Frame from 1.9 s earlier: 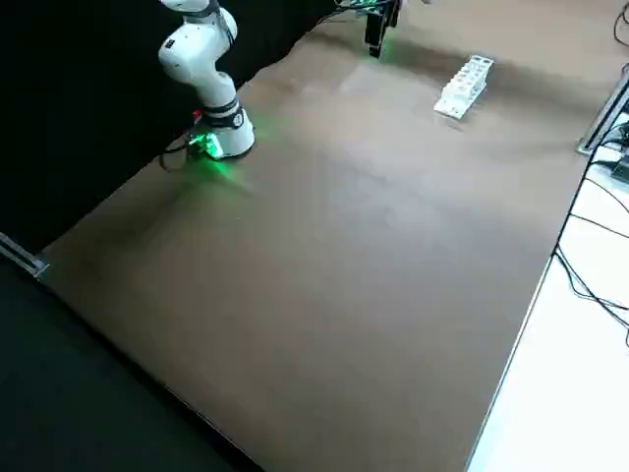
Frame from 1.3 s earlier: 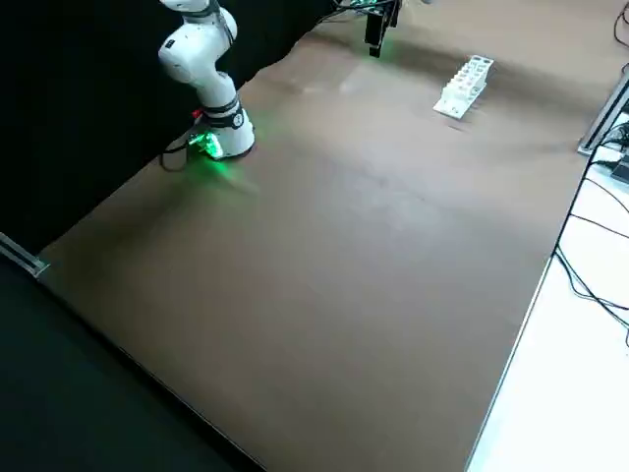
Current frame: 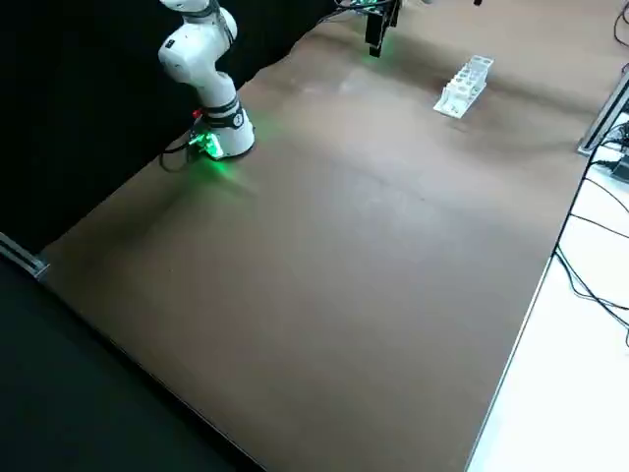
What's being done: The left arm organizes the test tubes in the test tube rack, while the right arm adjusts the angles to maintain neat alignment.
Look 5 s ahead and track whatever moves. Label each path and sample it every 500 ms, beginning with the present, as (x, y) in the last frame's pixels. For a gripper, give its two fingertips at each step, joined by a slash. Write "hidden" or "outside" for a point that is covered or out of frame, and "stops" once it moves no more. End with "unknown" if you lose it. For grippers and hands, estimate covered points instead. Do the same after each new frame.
right gripper: (477, 5)/(483, 0) (471, 36)/(479, 28) (467, 57)/(477, 47) (466, 63)/(474, 55) (466, 65)/(473, 58) (466, 65)/(472, 60) stops

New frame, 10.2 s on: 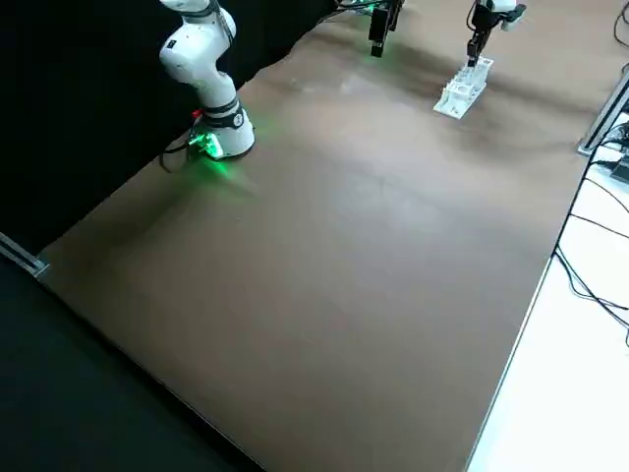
clear test tube: (466, 79) (469, 75) (472, 71) (475, 65) (478, 58) (482, 51) (489, 46) (490, 47) (490, 50) (490, 52) (488, 54)
right gripper: (470, 66)/(474, 64) (472, 63)/(476, 61) (475, 59)/(479, 57) (478, 54)/(482, 52) (481, 47)/(485, 45) (485, 39)/(489, 37) (491, 34)/(495, 32) (493, 36)/(496, 34) (493, 38)/(497, 36) (493, 40)/(496, 38) (491, 43)/(495, 41)

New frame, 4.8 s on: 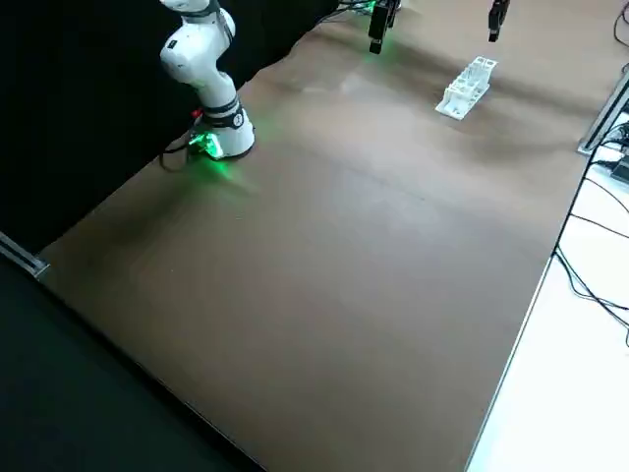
clear test tube: (488, 53) (487, 56) (485, 59) (484, 61) stops
left gripper: (374, 52)/(389, 28) (374, 52)/(389, 28) (374, 52)/(388, 28) (374, 52)/(388, 28) (374, 52)/(388, 28) (375, 51)/(388, 29) (376, 48)/(387, 30) (378, 46)/(385, 32) (404, 39)/(409, 30) (436, 32)/(440, 26) (465, 27)/(467, 24)

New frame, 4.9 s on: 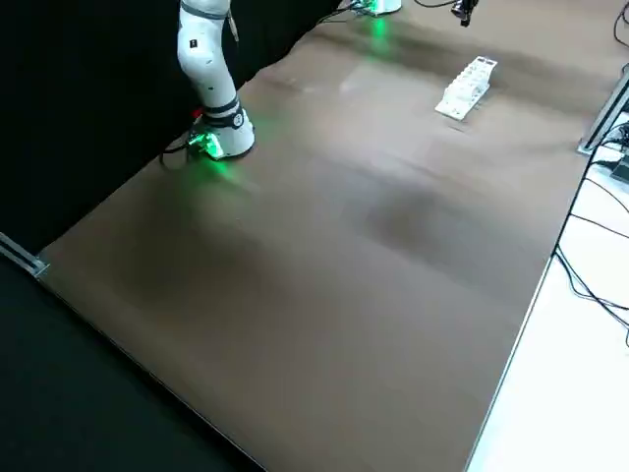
left gripper: (464, 26)/(466, 23) (474, 35)/(476, 32) (485, 44)/(487, 41) (486, 49)/(488, 46) (486, 53)/(488, 50) (485, 56)/(487, 53) (484, 59)/(487, 56) (485, 60)/(488, 57) (486, 60)/(488, 57) (486, 62)/(488, 59) (482, 57)/(486, 49)

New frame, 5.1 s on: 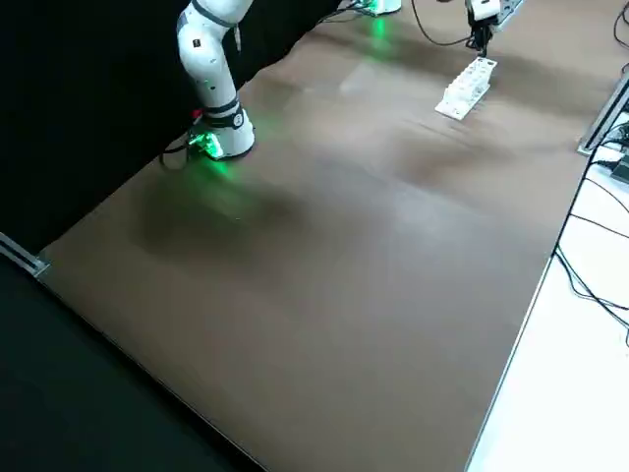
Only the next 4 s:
left gripper: (482, 56)/(486, 47) (472, 55)/(476, 45) (462, 53)/(467, 43) (451, 52)/(457, 40) (420, 55)/(429, 37) (401, 55)/(409, 39) (392, 58)/(402, 40) (389, 63)/(403, 40) (386, 67)/(403, 40)

